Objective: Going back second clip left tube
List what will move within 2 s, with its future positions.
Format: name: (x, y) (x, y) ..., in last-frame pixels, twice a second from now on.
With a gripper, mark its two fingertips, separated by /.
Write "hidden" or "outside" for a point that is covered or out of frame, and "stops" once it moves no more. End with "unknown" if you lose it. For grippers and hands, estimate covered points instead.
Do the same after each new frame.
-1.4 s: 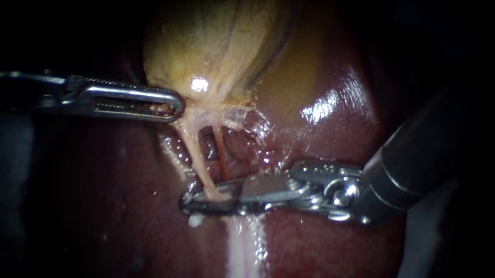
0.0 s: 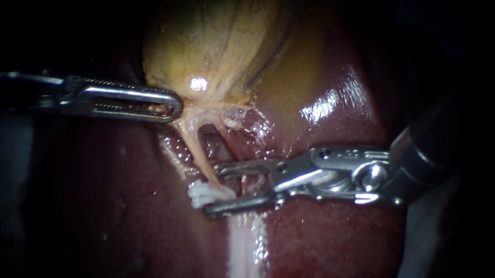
white surgical clip: (211, 195) (211, 195) (211, 195) (218, 198) (222, 202)
pale cystic duct tube: (200, 160) (200, 159) (200, 159) (215, 160) (228, 166)
thin red artery tube: (234, 154) (226, 158) (226, 158) (236, 159) (243, 163)
left gripper: (182, 104)/(179, 113) (182, 104)/(179, 113) (184, 104)/(180, 113) (203, 100)/(200, 109) (227, 109)/(222, 117)
right gripper: (213, 168)/(205, 212) (251, 159)/(243, 205) (291, 132)/(294, 184) stops

